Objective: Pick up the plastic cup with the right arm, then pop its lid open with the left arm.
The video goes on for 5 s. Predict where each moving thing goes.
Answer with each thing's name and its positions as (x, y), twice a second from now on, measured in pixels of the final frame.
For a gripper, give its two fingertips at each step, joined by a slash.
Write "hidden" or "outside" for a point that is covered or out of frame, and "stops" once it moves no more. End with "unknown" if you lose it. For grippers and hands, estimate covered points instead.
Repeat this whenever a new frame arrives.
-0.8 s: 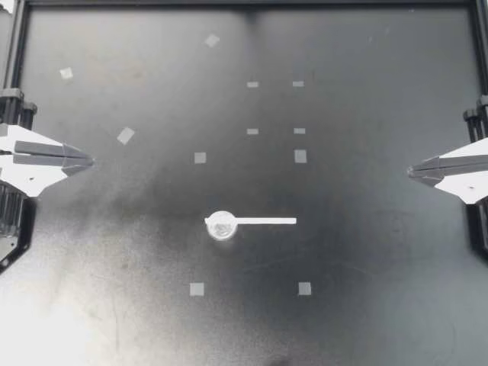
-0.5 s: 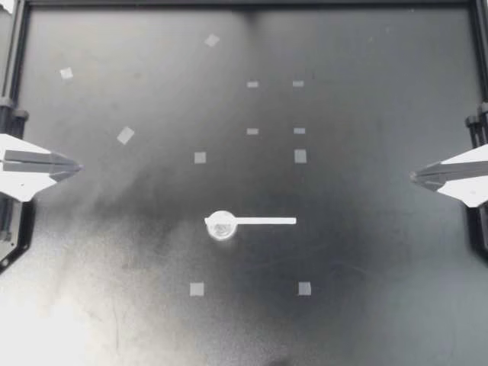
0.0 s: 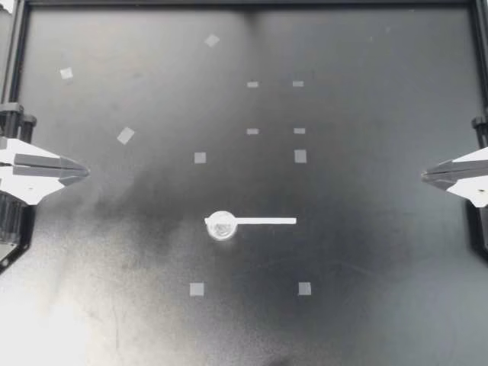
robot's left gripper: (72, 169)/(72, 169) (107, 172)/(107, 172) (156, 188)/(156, 189) (172, 194)/(172, 207) (195, 197)/(195, 221) (206, 201)/(206, 225) (212, 210)/(212, 234) (211, 212)/(211, 235) (214, 213)/(214, 236) (211, 213)/(211, 237) (199, 216)/(199, 239)
robot's right gripper: (434, 171)/(434, 171) (389, 183)/(389, 182) (342, 210)/(340, 187) (271, 239)/(272, 199) (258, 244)/(260, 205) (250, 249)/(252, 211) (242, 245)/(246, 208) (237, 243)/(240, 206) (233, 245)/(236, 207) (226, 250)/(229, 213) (226, 250)/(229, 213)

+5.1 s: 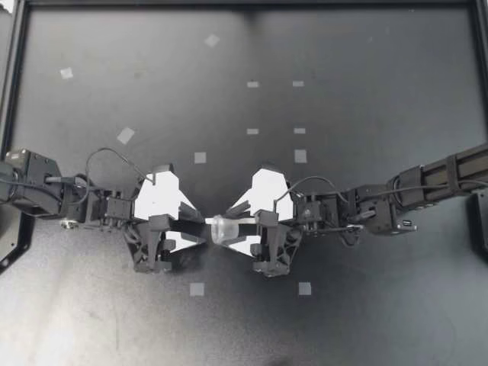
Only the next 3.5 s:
clear plastic cup: (225, 230) (225, 232) (233, 236) (265, 232) (286, 234) (280, 237) (275, 240) (269, 242)
clear plastic lid: (217, 230) (217, 231) (225, 235) (260, 231) (282, 234) (283, 248) (285, 262) (286, 276)
robot's left gripper: (198, 216)/(198, 239) (199, 216)/(199, 239) (202, 210)/(203, 233) (211, 191)/(215, 197) (233, 223)/(228, 219) (239, 228)/(235, 225) (239, 234)/(235, 232) (233, 234)/(226, 232)
robot's right gripper: (226, 250)/(229, 212) (229, 249)/(231, 217) (236, 243)/(236, 225) (273, 241)/(269, 219) (292, 244)/(287, 222) (275, 250)/(270, 228) (274, 252)/(269, 231) (271, 250)/(268, 232)

